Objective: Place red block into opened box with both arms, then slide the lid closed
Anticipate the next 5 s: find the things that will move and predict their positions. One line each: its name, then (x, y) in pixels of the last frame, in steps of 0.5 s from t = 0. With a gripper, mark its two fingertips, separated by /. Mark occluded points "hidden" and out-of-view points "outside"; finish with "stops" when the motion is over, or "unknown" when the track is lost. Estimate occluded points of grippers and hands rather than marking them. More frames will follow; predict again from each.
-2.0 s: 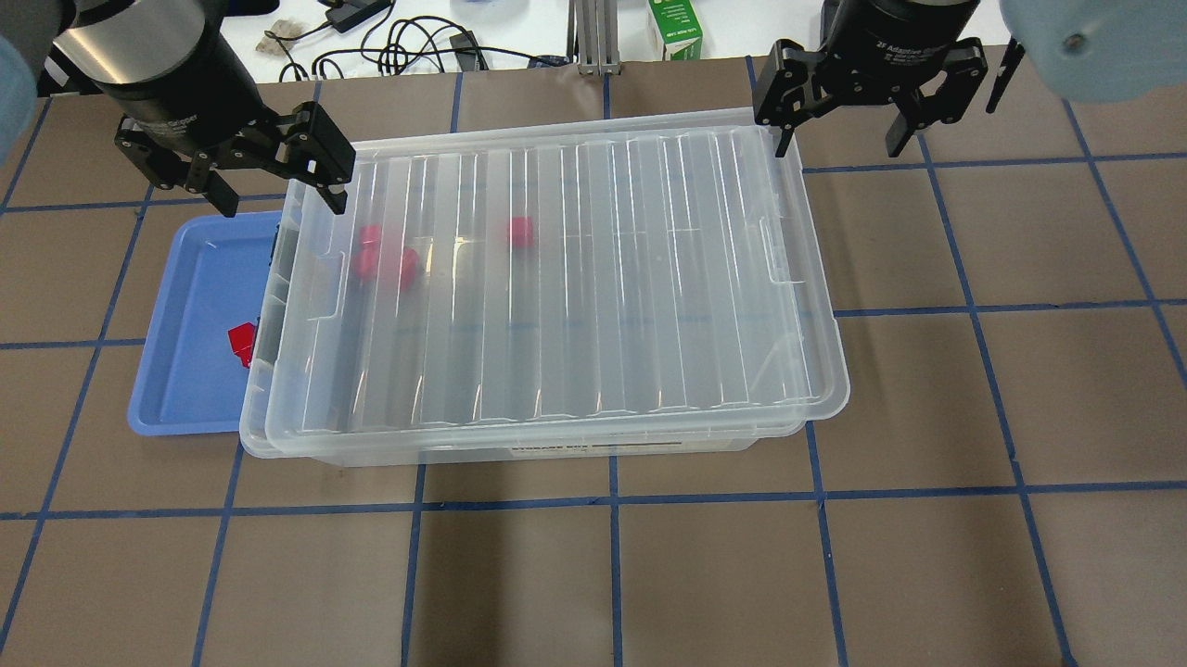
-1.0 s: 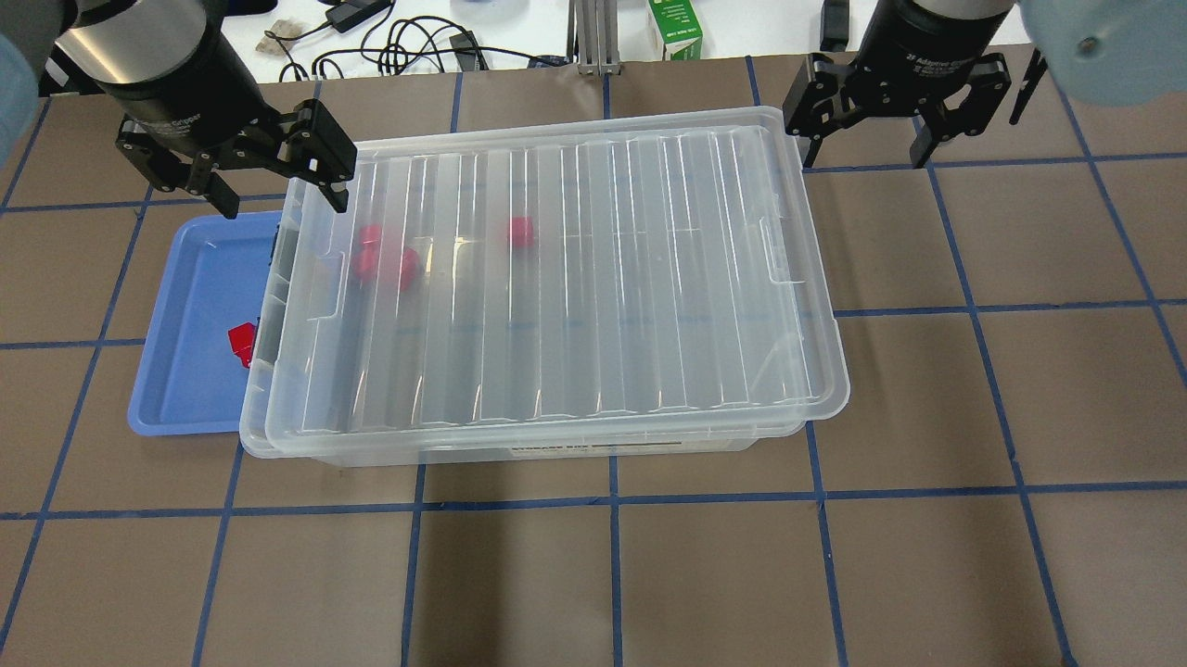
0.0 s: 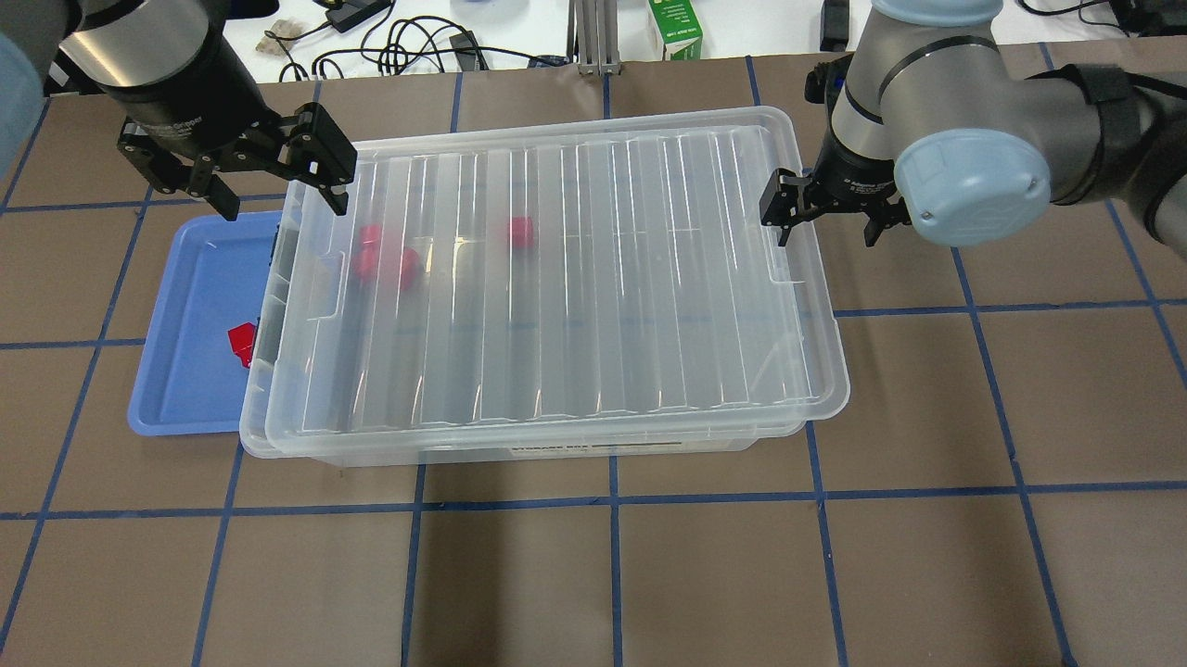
clear plastic lid: (553, 278) (582, 277) (658, 274) (690, 273) (722, 271) stops
red block: (247, 345) (247, 345) (247, 345) (247, 345) (247, 345) (247, 345) (247, 345) (238, 342) (191, 288) (259, 266) (349, 292)
robot's left gripper: (238, 211)/(337, 206) (189, 226)/(278, 222) (161, 269)/(235, 264) (161, 296)/(227, 287) (193, 327)/(255, 313) (207, 345)/(267, 324) (220, 350)/(270, 331) (231, 342)/(253, 334) (173, 268)/(199, 260) (271, 245)/(300, 240) (347, 296)/(374, 292)
robot's right gripper: (795, 243)/(876, 242) (839, 242)/(923, 234) (901, 237)/(988, 227) (958, 236)/(1047, 228) (978, 236)/(1068, 228) (953, 216)/(1042, 214) (851, 158)/(950, 170) (787, 181)/(892, 199) (798, 194)/(904, 209) stops

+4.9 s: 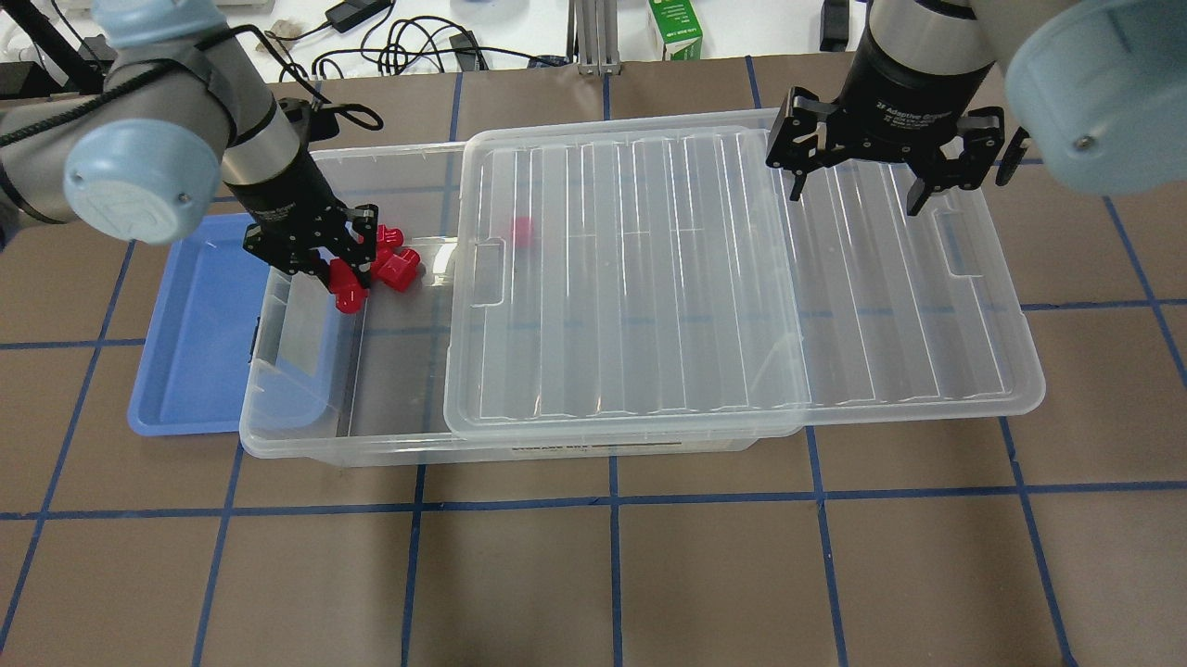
clear plastic lid: (729, 271) (729, 271) (729, 271) (729, 271) (729, 271) (729, 271) (729, 271) (729, 271) (678, 273) (625, 276) (563, 278)
red block: (345, 285) (365, 321) (381, 354) (406, 365) stops
robot's left gripper: (337, 287)/(365, 282) (365, 331)/(391, 327) (378, 362)/(403, 357) (352, 332)/(410, 322) (310, 269)/(388, 257) (268, 238)/(357, 228) (266, 225)/(359, 220) (265, 219)/(356, 221) (253, 210)/(345, 214) stops
robot's right gripper: (800, 191)/(906, 206) (801, 187)/(908, 202) (807, 186)/(913, 199) (812, 187)/(919, 198) (943, 166)/(1053, 171) (1130, 188)/outside (1107, 250)/outside (1043, 274)/(1129, 279) (977, 270)/(1059, 276) (893, 262)/(975, 266) (831, 259)/(913, 262)

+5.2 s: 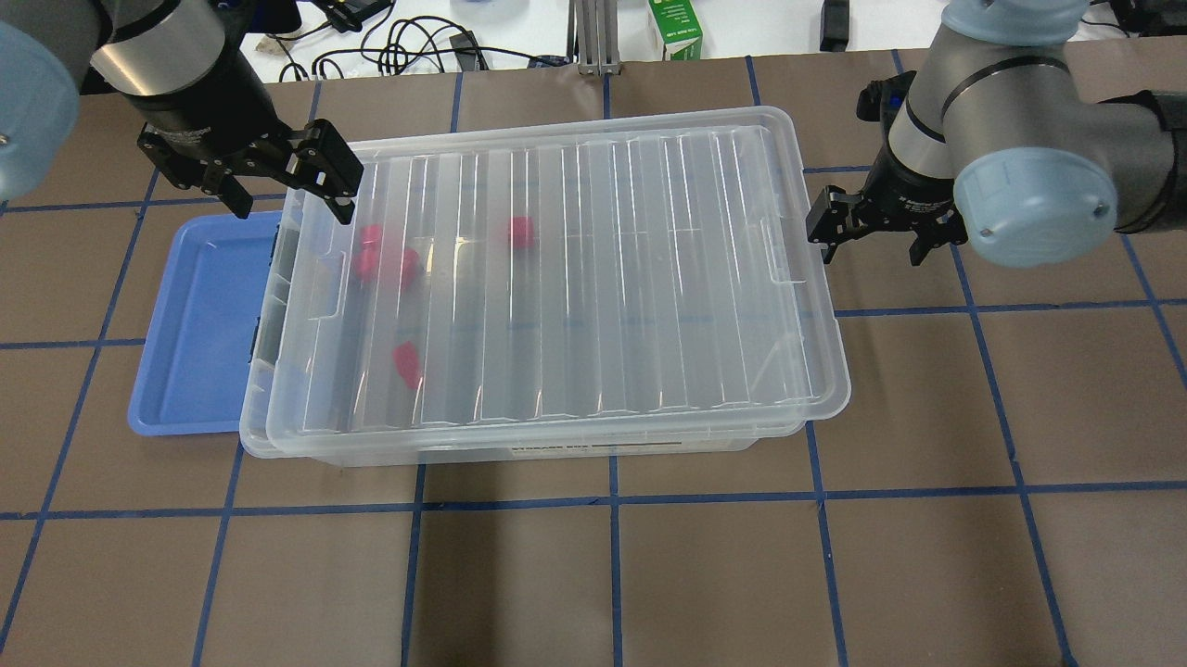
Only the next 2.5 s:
robot's right gripper: (828, 256)/(910, 258) (823, 177)/(917, 180) (763, 149)/(866, 152) (762, 154)/(865, 158) stops

